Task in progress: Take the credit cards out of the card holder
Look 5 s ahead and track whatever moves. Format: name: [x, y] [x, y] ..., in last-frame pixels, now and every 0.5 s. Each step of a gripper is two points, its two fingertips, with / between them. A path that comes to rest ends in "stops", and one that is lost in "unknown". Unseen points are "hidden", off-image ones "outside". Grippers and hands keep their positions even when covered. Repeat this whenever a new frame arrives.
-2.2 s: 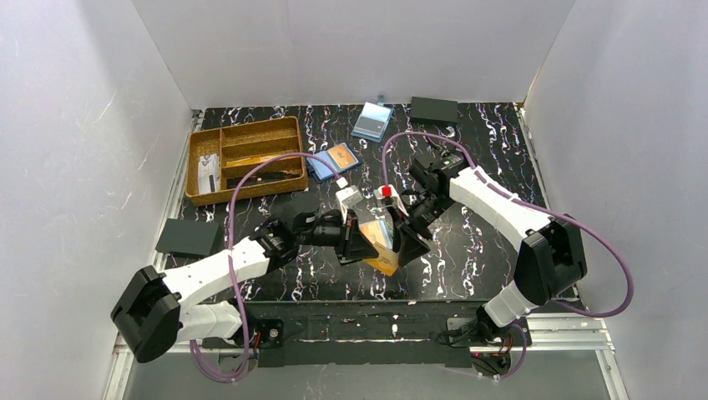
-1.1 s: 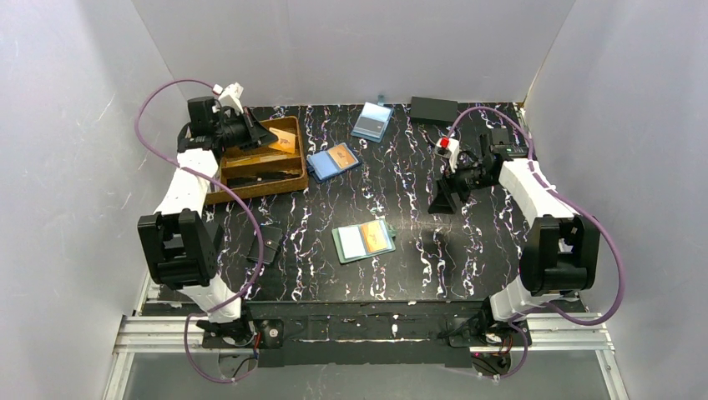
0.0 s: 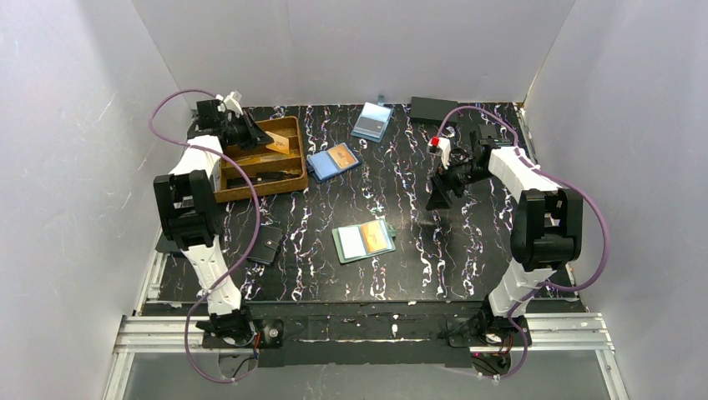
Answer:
orange credit card: [275, 144] [275, 146] [281, 153] stops
left gripper: [274, 140]/[272, 143] [267, 139]/[262, 145] [256, 134]/[244, 144] [267, 153]/[250, 169] [305, 192]/[290, 210] [336, 211]/[320, 228] [354, 214]/[337, 230] [363, 221]/[346, 235] [370, 230]/[354, 242] [368, 232]/[356, 241] [369, 236]/[357, 244]
right gripper: [427, 209]/[448, 208] [426, 209]/[448, 208] [425, 210]/[446, 209] [409, 222]/[432, 220] [393, 229]/[417, 226] [383, 222]/[408, 217] [387, 224]/[412, 217] [388, 221]/[413, 215] [384, 215]/[408, 211] [375, 223]/[396, 219] [376, 226]/[396, 224]

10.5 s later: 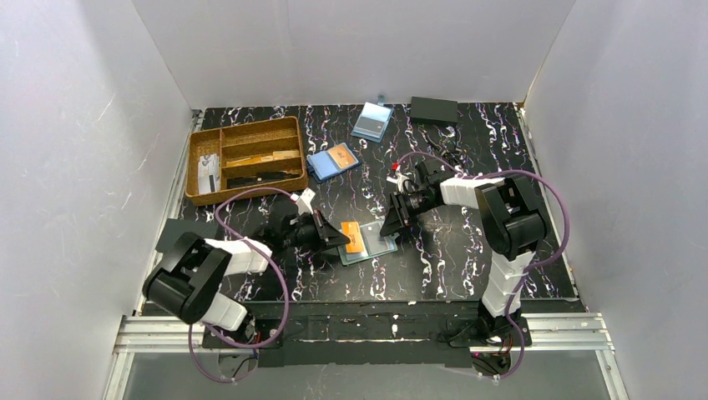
orange credit card: [352, 236] [352, 226] [356, 219] [369, 214] [378, 215] [378, 217] [378, 219] [378, 221] [378, 223] [378, 223] [368, 224]
left gripper: [351, 240]/[350, 242] [350, 229]/[349, 232] [354, 225]/[353, 228] [367, 219]/[366, 222] [377, 221]/[376, 224] [373, 221]/[362, 232] [359, 221]/[346, 233] [370, 212]/[355, 222] [381, 213]/[372, 218] [382, 214]/[378, 218] [369, 216]/[366, 219]

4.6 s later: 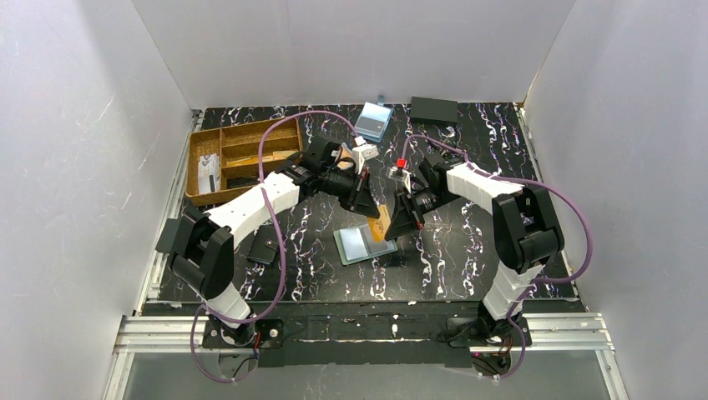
orange credit card: [378, 223] [361, 220] [326, 194] [307, 167] [296, 150] [289, 144] [276, 144] [272, 144] [270, 144] [270, 148] [279, 155]
left gripper: [382, 214]/[378, 218] [361, 211]/[358, 215] [323, 186]/[321, 190] [302, 160]/[301, 164] [292, 144]/[289, 148] [286, 139]/[283, 143] [272, 140]/[270, 144] [269, 140]/[267, 144] [266, 140]/[264, 144] [267, 144]/[263, 149] [261, 144]/[250, 157]
right gripper: [385, 236]/[387, 240] [390, 231]/[393, 241] [405, 225]/[416, 229] [420, 215]/[442, 208] [418, 198]/[439, 194] [410, 179]/[431, 182] [395, 166]/[414, 169] [390, 161]/[409, 164] [388, 159]/[407, 163] [392, 164]/[410, 168] [395, 166]/[413, 169]

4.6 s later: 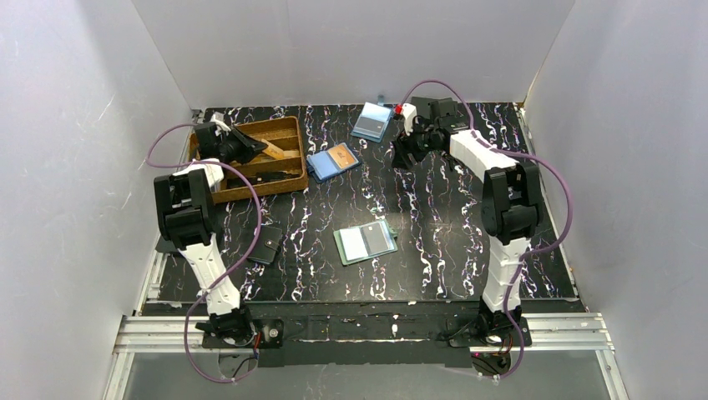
left gripper: [268, 146]/[263, 150] [258, 145]/[246, 160] [248, 155]/[234, 174] [268, 164]/[249, 185] [292, 177]/[271, 199] [309, 194]/[287, 215] [316, 218]/[292, 235] [325, 228]/[301, 243] [339, 229]/[316, 242] [356, 230]/[334, 240] [359, 230]/[335, 242]
right gripper: [393, 166]/[410, 169] [397, 168]/[416, 171] [411, 183]/[433, 185] [424, 194]/[448, 194] [430, 201]/[456, 200] [435, 210]/[462, 210] [436, 222]/[462, 226] [442, 217]/[469, 225] [443, 205]/[470, 214] [430, 200]/[458, 209] [421, 204]/[447, 211]

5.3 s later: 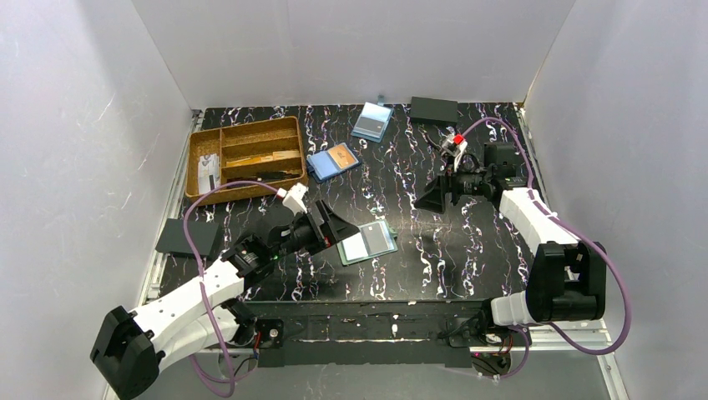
left gripper: [361, 230]/[336, 243] [366, 236]/[343, 247] [372, 242]/[349, 251] [371, 244]/[354, 252] [369, 245]/[358, 251] [368, 246]/[360, 251] [367, 246]/[360, 251] [366, 246]/[360, 251] [368, 247]/[361, 252] [371, 248]/[360, 255] [375, 250]/[360, 257]
right gripper: [415, 206]/[441, 212] [413, 206]/[440, 212] [412, 206]/[439, 212] [400, 214]/[424, 218] [384, 224]/[405, 225] [378, 231]/[396, 232] [378, 232]/[395, 234] [377, 232]/[392, 234] [372, 230]/[387, 230] [369, 234]/[382, 234] [366, 237]/[377, 237]

